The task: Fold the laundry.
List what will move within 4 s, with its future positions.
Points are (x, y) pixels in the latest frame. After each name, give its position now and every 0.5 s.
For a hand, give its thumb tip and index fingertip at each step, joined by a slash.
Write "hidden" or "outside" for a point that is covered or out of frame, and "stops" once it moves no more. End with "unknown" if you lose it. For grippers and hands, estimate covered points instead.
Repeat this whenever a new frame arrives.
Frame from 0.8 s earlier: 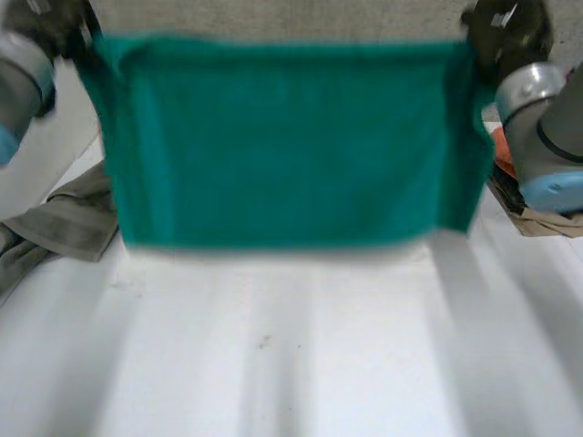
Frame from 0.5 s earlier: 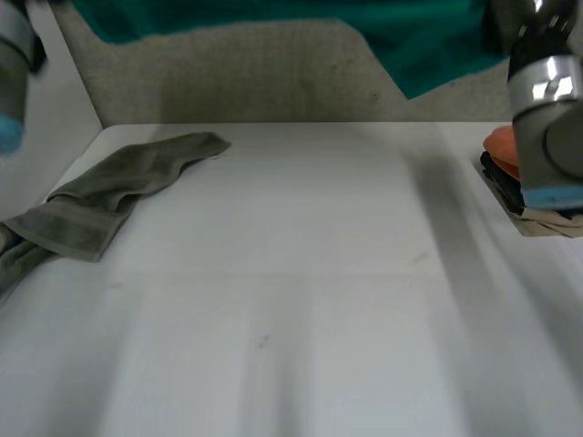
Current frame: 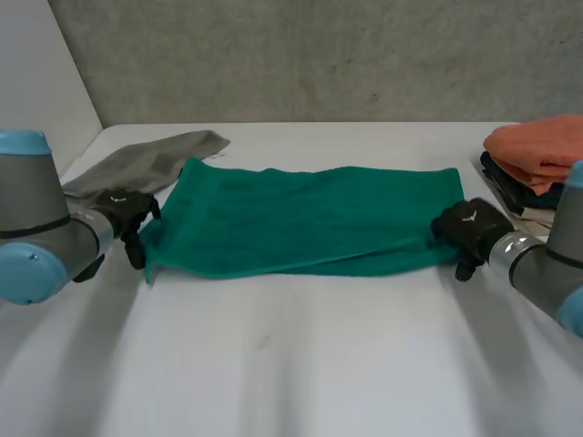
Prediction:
green towel: (306, 221) (302, 227) (302, 227) (306, 225) (309, 224) (315, 213) (323, 187) (309, 126) (304, 160)
left robot hand: (139, 264)/(156, 220) (158, 283)/(174, 230) (146, 290)/(161, 240) (153, 283)/(168, 243) (160, 276)/(174, 246) (156, 238)/(168, 214) (135, 151)/(144, 132) (123, 112)/(129, 94) (135, 193)/(143, 174)
right robot hand: (461, 277)/(437, 239) (465, 233)/(447, 200) (449, 260)/(430, 234) (458, 259)/(441, 236) (467, 257)/(452, 237) (478, 232)/(464, 213) (495, 171)/(479, 151) (488, 125)/(475, 103) (477, 197)/(464, 177)

